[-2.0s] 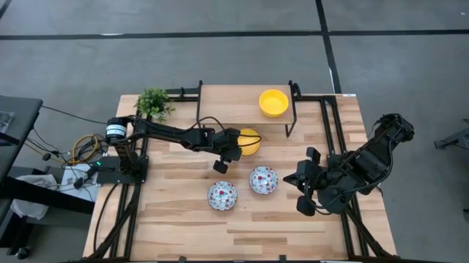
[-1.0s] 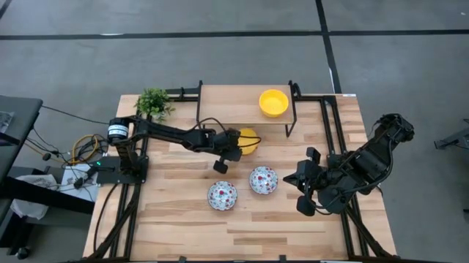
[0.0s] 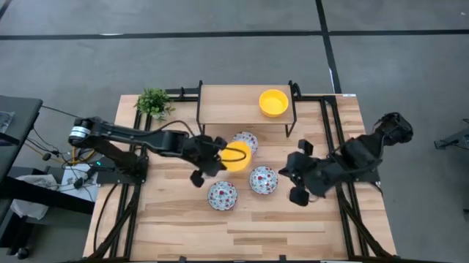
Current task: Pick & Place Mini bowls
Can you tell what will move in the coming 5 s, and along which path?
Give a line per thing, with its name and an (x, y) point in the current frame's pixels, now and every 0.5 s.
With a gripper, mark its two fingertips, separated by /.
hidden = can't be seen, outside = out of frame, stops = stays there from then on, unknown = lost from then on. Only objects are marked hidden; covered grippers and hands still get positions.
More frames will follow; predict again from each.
yellow bowl: (235, 156) (231, 164) (228, 168) (227, 168) (227, 167) (227, 166) (226, 165) (228, 163) (230, 163) (249, 137) (272, 103)
robot's left gripper: (226, 169)/(226, 169) (218, 181)/(218, 181) (216, 180)/(216, 180) (216, 179)/(216, 179) (216, 179)/(216, 179) (217, 175)/(217, 175) (217, 175)/(217, 175) (218, 172)/(218, 172) (222, 169)/(219, 172) (216, 151)/(213, 159) (210, 134)/(210, 143)
robot's right gripper: (279, 173)/(279, 172) (257, 165)/(257, 165) (247, 154)/(247, 154) (241, 145)/(241, 145) (240, 141)/(241, 140) (234, 157)/(238, 152) (238, 156)/(241, 151) (240, 155)/(240, 154) (240, 155)/(240, 155) (248, 136)/(248, 136) (283, 89)/(283, 89)

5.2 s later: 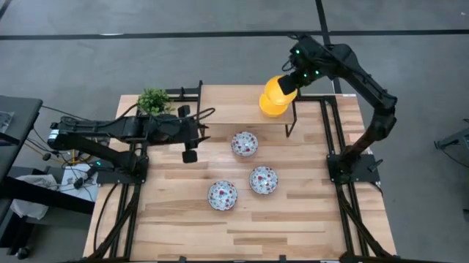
yellow bowl: (281, 90) (276, 97) (274, 101) stops
floral patterned bowl: (222, 195) (222, 195) (222, 195) (222, 195) (222, 195) (222, 195) (222, 195) (222, 195) (221, 197) (219, 199) (222, 185)
robot's left gripper: (209, 129)/(210, 137) (210, 127)/(211, 135) (210, 127)/(211, 135) (208, 137)/(208, 144) (207, 157)/(207, 164) (219, 174)/(219, 180) (214, 183)/(214, 190) (215, 183)/(216, 189) (215, 183)/(216, 187) (216, 188)/(216, 188) (218, 178)/(218, 178)
robot's right gripper: (291, 83)/(291, 83) (283, 89)/(283, 89) (281, 94)/(283, 93) (287, 88)/(291, 86) (291, 101)/(294, 98) (281, 128)/(283, 122) (281, 154)/(284, 148) (284, 164)/(286, 158) stops

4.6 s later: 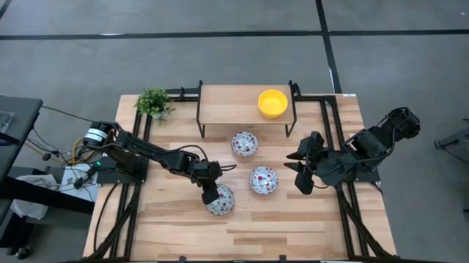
floral patterned bowl: (219, 199) (223, 182) (217, 142) (219, 106) (220, 101) stops
robot's left gripper: (216, 188)/(216, 188) (217, 171)/(217, 171) (208, 131)/(208, 131) (211, 97)/(212, 97) (211, 94)/(211, 95) (209, 91)/(210, 92) (208, 91)/(211, 93) (207, 93)/(213, 96) (205, 91)/(212, 95) (203, 89)/(209, 94) (202, 132)/(204, 141)
robot's right gripper: (284, 164)/(286, 158) (286, 161)/(288, 155) (282, 143)/(284, 137) (280, 121)/(283, 116) (278, 116)/(281, 111) (278, 116)/(281, 111) (278, 119)/(280, 113) (278, 119)/(280, 113) (277, 120)/(280, 115) (277, 123)/(279, 117) (277, 149)/(279, 144)

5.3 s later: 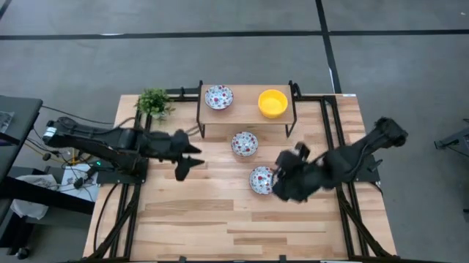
floral patterned bowl: (263, 180) (263, 180) (263, 180) (263, 180) (263, 180) (263, 180) (262, 184) (258, 188) (253, 187) (250, 183) (247, 180)
robot's left gripper: (202, 152)/(204, 161) (206, 172)/(206, 182) (209, 168)/(210, 178) (212, 159)/(214, 169) (212, 159)/(214, 169) (212, 159)/(214, 169) (212, 160)/(214, 170) (213, 162)/(213, 173) (218, 167)/(214, 179) (225, 180)/(220, 189) (231, 177)/(226, 186)
robot's right gripper: (272, 169)/(275, 163) (275, 190)/(277, 185) (283, 169)/(285, 166) (278, 169)/(280, 167) (273, 173)/(278, 168) (272, 175)/(275, 172) (272, 176)/(272, 175) (266, 178)/(266, 178) (259, 178)/(259, 178) (256, 173)/(256, 173) (255, 170)/(255, 170)

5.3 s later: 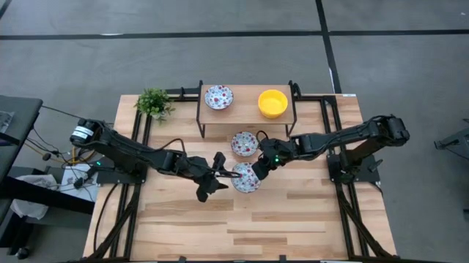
floral patterned bowl: (245, 178) (243, 180) (242, 180) (243, 180) (242, 180) (241, 181) (240, 182) (239, 183) (239, 183) (238, 182) (236, 180)
robot's left gripper: (233, 178)/(228, 187) (235, 181)/(230, 189) (232, 185)/(231, 188) (232, 187)/(231, 188) (232, 187)/(230, 188) (230, 186)/(228, 188) (229, 187)/(228, 188) (229, 187)/(229, 188) (229, 187)/(228, 187) (228, 188)/(228, 188) (225, 188)/(225, 188)
robot's right gripper: (253, 168)/(253, 168) (249, 171)/(249, 171) (249, 171)/(249, 171) (248, 171)/(248, 171) (248, 171)/(248, 171) (248, 173)/(248, 173) (246, 173)/(246, 173) (245, 174)/(245, 174) (245, 173)/(246, 172) stops

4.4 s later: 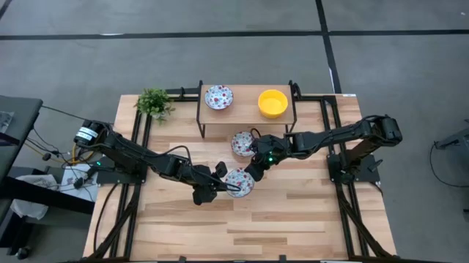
floral patterned bowl: (238, 183) (237, 180) (235, 176) (229, 150) (222, 107) (218, 90) (218, 93) stops
robot's left gripper: (228, 188)/(228, 188) (225, 189)/(225, 189) (226, 185)/(226, 185) (225, 166)/(225, 166) (222, 124)/(222, 124) (217, 95)/(217, 95) (214, 105)/(214, 105) (214, 104)/(214, 106) (213, 102)/(213, 105) (207, 107)/(208, 111) (198, 138)/(198, 141)
robot's right gripper: (245, 173)/(246, 171) (245, 171)/(245, 170) (246, 167)/(247, 165) (268, 145)/(269, 143) (284, 141)/(285, 140) (287, 124)/(287, 124) (281, 124)/(282, 124) (279, 126)/(279, 126) (279, 126)/(279, 126) (272, 142)/(272, 141) (257, 143)/(258, 143)

